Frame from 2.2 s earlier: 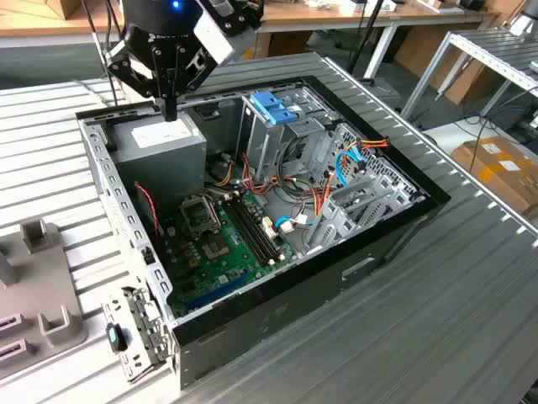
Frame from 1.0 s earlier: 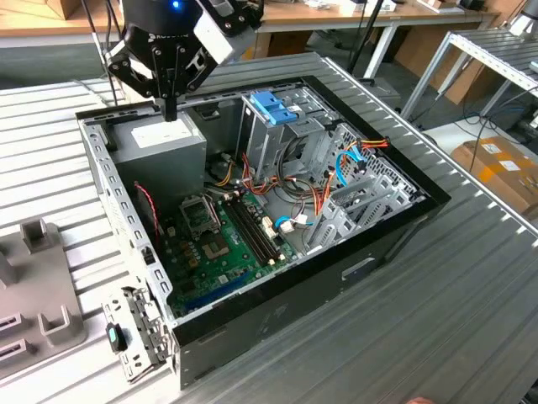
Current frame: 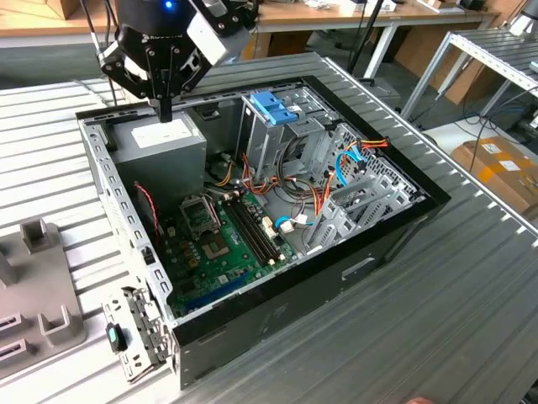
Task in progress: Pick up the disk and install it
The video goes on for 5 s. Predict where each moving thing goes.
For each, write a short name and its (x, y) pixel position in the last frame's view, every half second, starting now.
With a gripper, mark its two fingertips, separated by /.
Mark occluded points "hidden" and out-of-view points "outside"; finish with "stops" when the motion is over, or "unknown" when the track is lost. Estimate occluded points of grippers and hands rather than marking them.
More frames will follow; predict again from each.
gripper: (165, 122)/(165, 122) (162, 122)/(162, 122) (160, 123)/(160, 123) (160, 123)/(159, 123) (157, 124)/(157, 124) (154, 124)/(153, 124) (148, 126)/(148, 126) (143, 127)/(142, 127) (138, 128)/(138, 128) (132, 130)/(132, 130) (131, 130)/(130, 130)

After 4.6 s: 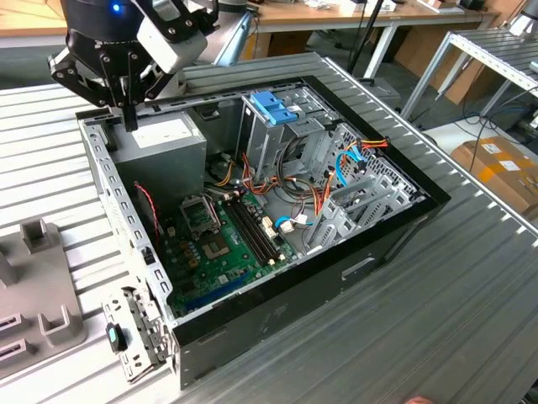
gripper: (131, 130)/(131, 130) (131, 130)/(130, 130) (130, 130)/(129, 131) (128, 131)/(127, 131) (125, 132)/(125, 132) (121, 133)/(121, 133) (118, 133)/(117, 134) (115, 134)/(114, 134) (111, 135)/(111, 135) (108, 136)/(107, 136) (104, 137)/(104, 137)

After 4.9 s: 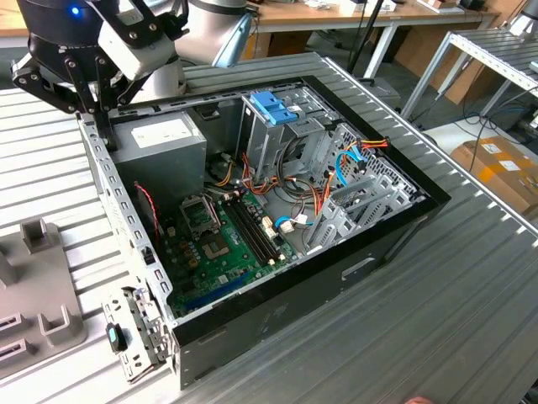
gripper: (105, 137)/(105, 137) (102, 138)/(101, 138) (101, 138)/(100, 138) (100, 138)/(100, 138) (99, 138)/(98, 138) (96, 139)/(96, 139) (91, 140)/(91, 140) (87, 141)/(86, 141) (82, 142)/(81, 142) (76, 143)/(75, 144) (70, 145)/(69, 145)

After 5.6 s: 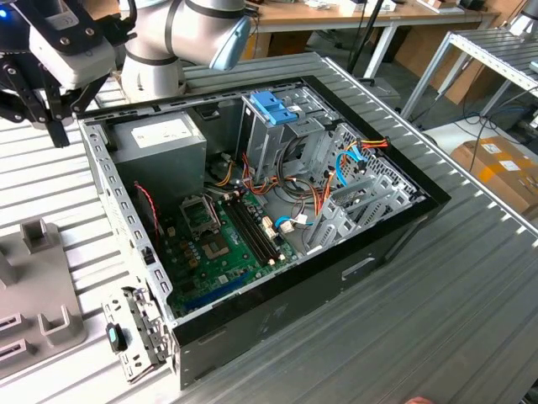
gripper: (63, 146)/(62, 147) (57, 148)/(56, 148) (51, 149)/(50, 149) (44, 151)/(43, 151) (36, 152)/(36, 153) (30, 154)/(29, 154) (23, 156)/(22, 156) (16, 157)/(15, 157) (6, 159)/(5, 160) outside outside

